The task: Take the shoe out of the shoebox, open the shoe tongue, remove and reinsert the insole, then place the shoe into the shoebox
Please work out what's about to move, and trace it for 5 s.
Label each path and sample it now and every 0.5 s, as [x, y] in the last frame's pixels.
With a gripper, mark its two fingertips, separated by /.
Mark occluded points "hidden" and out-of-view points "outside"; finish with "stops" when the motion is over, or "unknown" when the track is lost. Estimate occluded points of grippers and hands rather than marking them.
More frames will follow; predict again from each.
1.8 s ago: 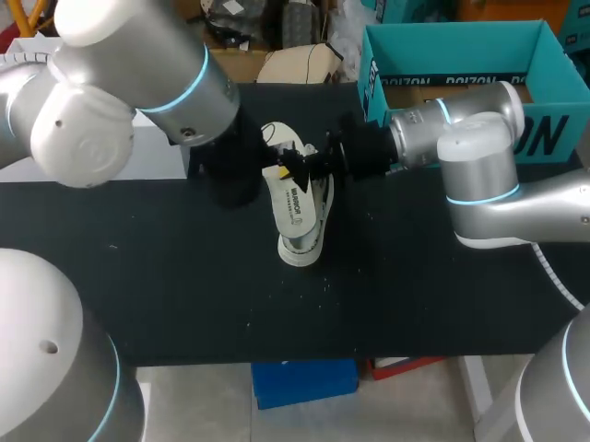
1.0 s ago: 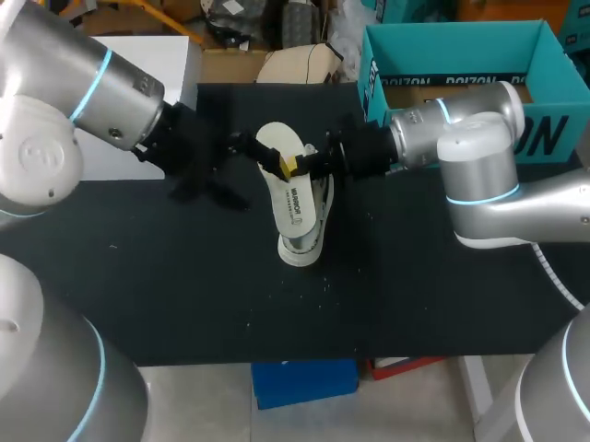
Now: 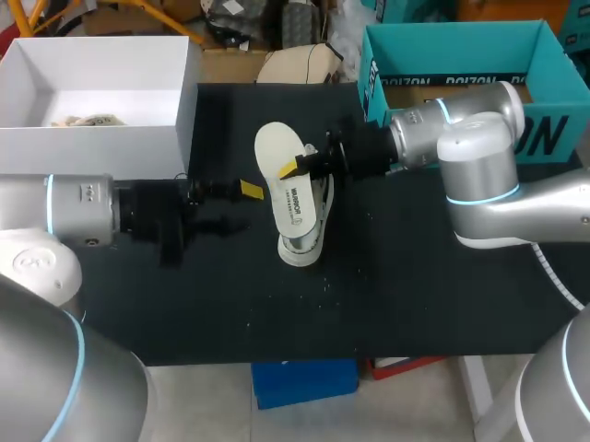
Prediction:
white insole: [285, 180] [285, 180] [285, 180] [284, 182] [278, 196] [272, 209] [267, 223] [264, 235] [262, 247] [260, 252] [256, 255]
robot's left gripper: [262, 197]/[252, 223] [265, 193]/[265, 219] [282, 187]/[285, 201] [294, 181]/[297, 189] [299, 185]/[299, 187] [295, 200]/[294, 202] [275, 233]/[274, 235] [274, 258]/[272, 260] [272, 256]/[269, 257] [266, 265]/[264, 267] [265, 263]/[264, 265]
robot's right gripper: [278, 177]/[278, 178] [278, 177]/[278, 178] [278, 177]/[278, 178] [278, 177]/[278, 178] [278, 174]/[281, 180] [293, 151]/[311, 176] [314, 139]/[345, 160] [317, 142]/[358, 157] [316, 141]/[357, 156] [354, 173]/[401, 179] [366, 185]/[415, 187]

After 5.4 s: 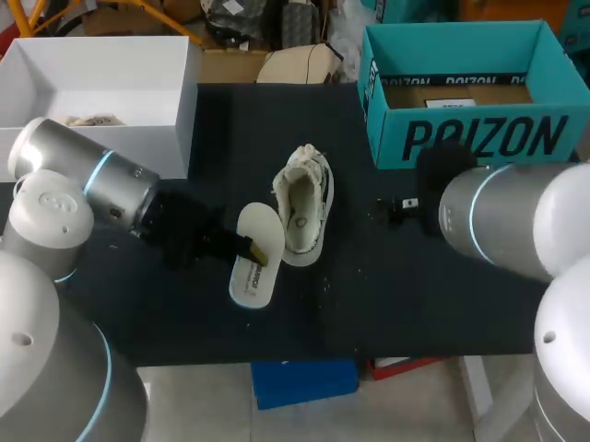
white insole: [256, 255] [256, 255] [256, 255] [256, 255] [257, 256] [260, 252] [272, 243] [285, 234] [294, 223] [299, 215] [301, 212]
robot's left gripper: [265, 263]/[264, 265] [265, 263]/[264, 265] [265, 263]/[264, 265] [265, 263]/[264, 265] [265, 263]/[264, 265] [268, 264]/[266, 266] [279, 247]/[277, 249] [291, 242]/[289, 244] [299, 228]/[297, 230] [311, 215]/[309, 217] [315, 212]/[305, 221]
robot's right gripper: [381, 205]/[432, 200] [381, 225]/[428, 210] [398, 210]/[442, 197] [406, 213]/[445, 200] [411, 222]/[446, 207] stops

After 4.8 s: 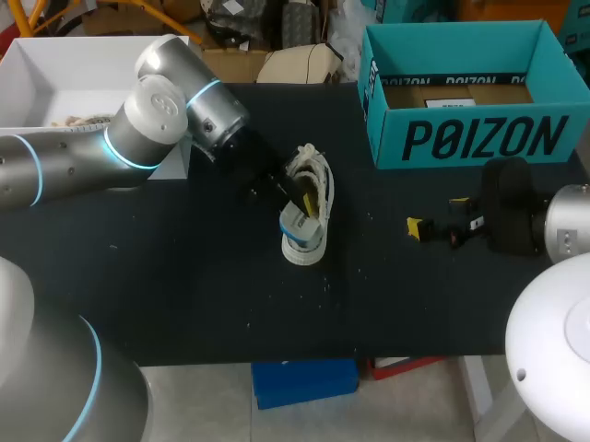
robot's left gripper: [311, 216]/[309, 218] [313, 209]/[293, 227] [298, 225]/[288, 233] [299, 229]/[296, 230] [301, 226]/[299, 228] [305, 219]/[303, 221] [317, 224]/[304, 232] [301, 213]/[280, 222] [293, 226]/[293, 226] [300, 232]/[300, 232] [306, 238]/[306, 238]

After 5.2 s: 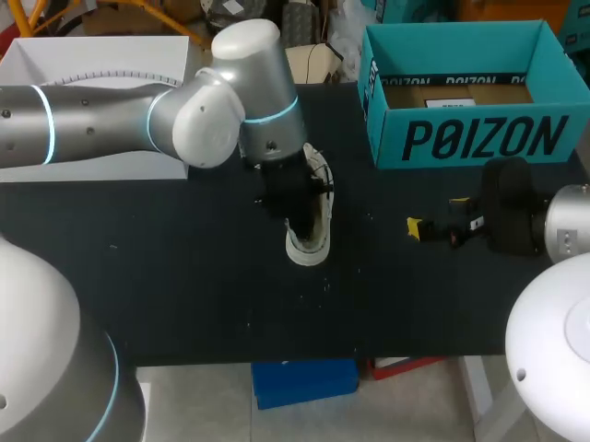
robot's left gripper: [309, 238]/[309, 238] [307, 213]/[307, 213] [290, 189]/[268, 204] [277, 178]/[245, 208] [267, 161]/[262, 168] [296, 162]/[296, 162] [312, 190]/[312, 190] [292, 179]/[292, 179] [288, 178]/[270, 185] [287, 199]/[264, 207] [294, 202]/[272, 209]

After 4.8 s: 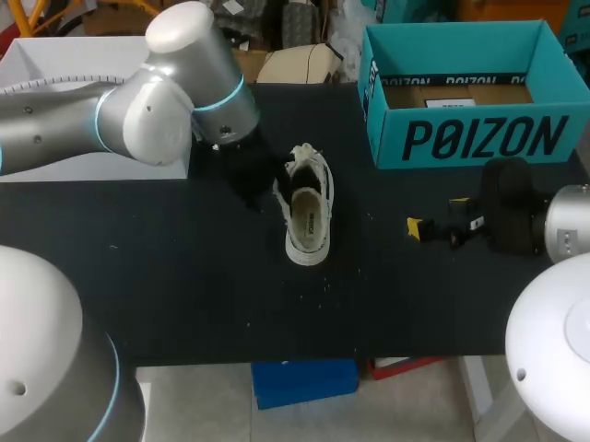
white canvas shoe: [306, 203] [306, 203] [308, 206] [291, 161] [228, 92] [124, 37] [92, 33] [90, 31] [83, 26] [82, 40] [84, 60]
white insole: [306, 211] [306, 211] [308, 213] [292, 169] [231, 98] [129, 41] [97, 35] [95, 33] [87, 27] [86, 41] [88, 59]
robot's left gripper: [291, 202]/[267, 210] [294, 204]/[277, 208] [294, 205]/[291, 205] [278, 169]/[275, 169] [212, 82]/[210, 84] [104, 51]/[103, 53] [81, 51]/[80, 54] [72, 45]/[71, 48] [79, 36]/[78, 38] [78, 54]/[78, 56] [83, 73]/[83, 76]

